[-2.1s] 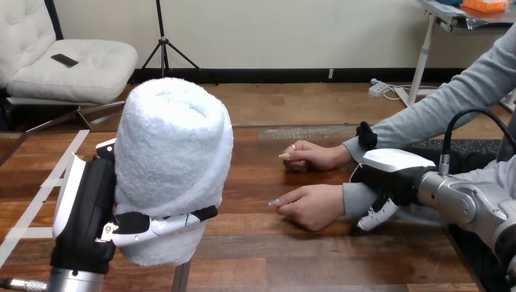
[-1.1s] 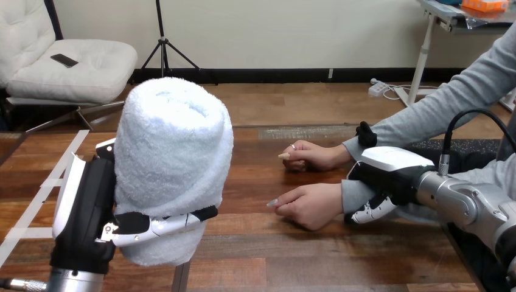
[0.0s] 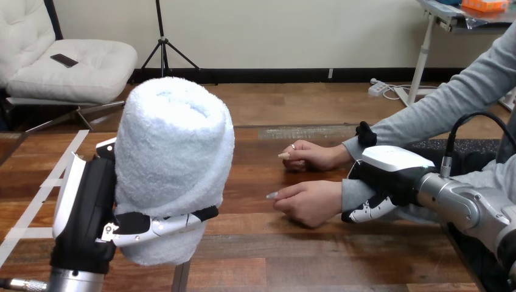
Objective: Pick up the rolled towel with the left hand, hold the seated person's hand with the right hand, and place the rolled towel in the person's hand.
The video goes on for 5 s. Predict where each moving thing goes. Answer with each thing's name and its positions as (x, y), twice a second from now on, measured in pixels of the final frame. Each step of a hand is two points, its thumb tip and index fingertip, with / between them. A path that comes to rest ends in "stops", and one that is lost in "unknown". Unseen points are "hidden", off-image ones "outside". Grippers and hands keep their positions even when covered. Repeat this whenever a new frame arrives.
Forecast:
rolled white towel: (173, 169) (164, 162) (158, 154) (152, 145) (157, 140) (162, 134) (168, 128) (173, 122) (181, 117) (191, 113) (200, 110)
left robot hand: (218, 211)/(188, 161) (212, 200)/(181, 154) (205, 186)/(175, 144) (198, 172)/(169, 133) (199, 165)/(173, 127) (202, 156)/(178, 120) (208, 148)/(184, 114) (213, 141)/(190, 109) (220, 136)/(198, 105) (228, 134)/(208, 102) (236, 131)/(218, 98)
right robot hand: (342, 217)/(350, 184) (341, 214)/(350, 181) (340, 211)/(349, 179) (339, 209)/(348, 177) (339, 207)/(348, 176) (339, 210)/(348, 177) (341, 209)/(350, 177) (342, 209)/(352, 177) (341, 206)/(351, 174) (339, 201)/(349, 170) (336, 197)/(347, 165)
human hand on the left: (268, 196)/(275, 206) (268, 186)/(272, 198) (268, 179)/(267, 194) (268, 172)/(261, 190) (268, 169)/(254, 192) (268, 172)/(253, 201) (269, 171)/(253, 201) (270, 170)/(253, 200) (270, 165)/(251, 197) (268, 159)/(249, 192) (267, 152)/(247, 186)

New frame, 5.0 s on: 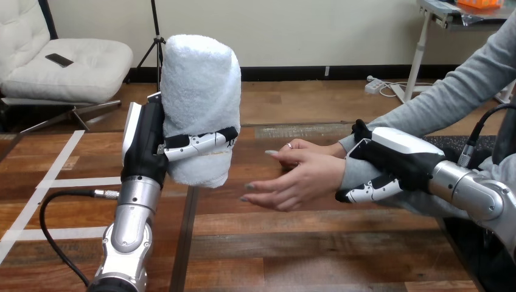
rolled white towel: (200, 110) (202, 110) (205, 110) (207, 111) (210, 113) (218, 117) (231, 125) (241, 132) (244, 138) (248, 143) (251, 144)
left robot hand: (236, 131)/(218, 98) (238, 132)/(220, 99) (240, 133)/(222, 100) (241, 135)/(225, 101) (243, 137)/(227, 103) (250, 143)/(235, 108) (260, 154)/(249, 119) (268, 163)/(258, 128) (270, 169)/(262, 134) (272, 174)/(265, 139) (275, 174)/(269, 140)
human hand on the left: (267, 152)/(247, 186) (266, 149)/(247, 182) (266, 147)/(247, 178) (266, 150)/(249, 174) (266, 153)/(250, 170) (265, 156)/(249, 176) (268, 159)/(251, 187) (270, 161)/(254, 195) (273, 163)/(256, 198) stops

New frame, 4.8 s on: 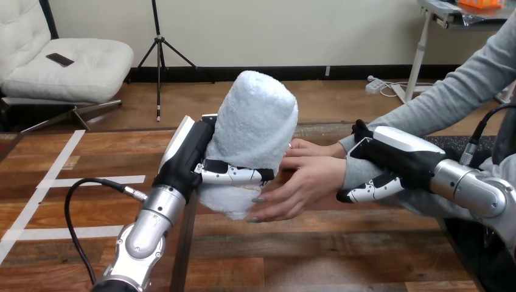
rolled white towel: (249, 144) (254, 144) (259, 144) (263, 142) (268, 139) (273, 137) (276, 138) (277, 139) (280, 138) stops
left robot hand: (273, 174)/(267, 140) (279, 173)/(271, 139) (284, 172)/(276, 139) (288, 171)/(279, 137) (294, 169)/(284, 135) (301, 167)/(289, 133) (304, 167)/(292, 133) (305, 168)/(293, 134) (308, 166)/(296, 133) stops
human hand on the left: (275, 163)/(254, 199) (277, 163)/(253, 200) (278, 163)/(251, 200) (280, 162)/(251, 199) (282, 163)/(251, 199) (285, 163)/(255, 202) (286, 164)/(257, 203) stops
human hand on the right: (277, 153)/(281, 160) (278, 153)/(278, 156) (279, 152)/(275, 153) (280, 152)/(274, 154) (283, 151)/(274, 156) (285, 151)/(274, 157) (288, 151)/(275, 159) (289, 151)/(276, 160) stops

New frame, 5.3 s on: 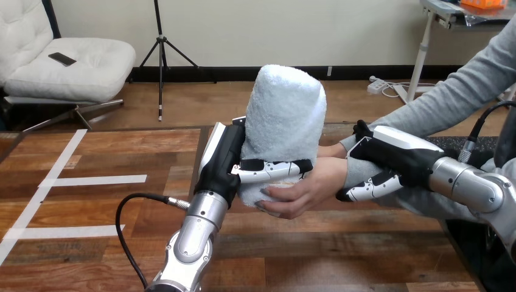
left robot hand: (312, 165)/(299, 131) (312, 165)/(299, 131) (312, 165)/(299, 131) (311, 164)/(299, 130) (310, 159)/(296, 118) (303, 141)/(288, 100) (283, 122)/(278, 92) (269, 111)/(269, 86) (264, 110)/(262, 84) (253, 118)/(252, 86) (239, 126)/(239, 89)
right robot hand: (337, 195)/(349, 162) (337, 195)/(349, 162) (337, 195)/(349, 162) (337, 195)/(349, 162) (337, 195)/(349, 162) (337, 195)/(349, 162) (337, 195)/(349, 162) (337, 195)/(349, 162) (336, 195)/(348, 162) (333, 194)/(343, 160) (330, 193)/(338, 158)

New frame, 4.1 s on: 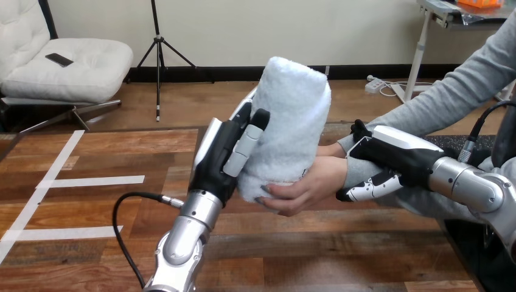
rolled white towel: (285, 131) (284, 130) (282, 129) (281, 127) (281, 129) (280, 131) (280, 134) (280, 137) (281, 141) stops
left robot hand: (264, 111)/(261, 84) (250, 119)/(249, 87) (236, 128)/(237, 90) (223, 137)/(225, 93) (215, 152)/(217, 100) (193, 166)/(198, 109) (181, 189)/(190, 136) (169, 193)/(179, 141) (163, 191)/(174, 137) (163, 197)/(171, 140) (167, 207)/(174, 151)
right robot hand: (336, 195)/(347, 162) (333, 194)/(342, 160) (329, 193)/(337, 157) (326, 192)/(332, 155) (323, 186)/(325, 154) (324, 177)/(319, 152) (334, 159)/(325, 136) (350, 143)/(329, 110) (366, 145)/(332, 102) (380, 172)/(332, 124) (389, 209)/(325, 161)

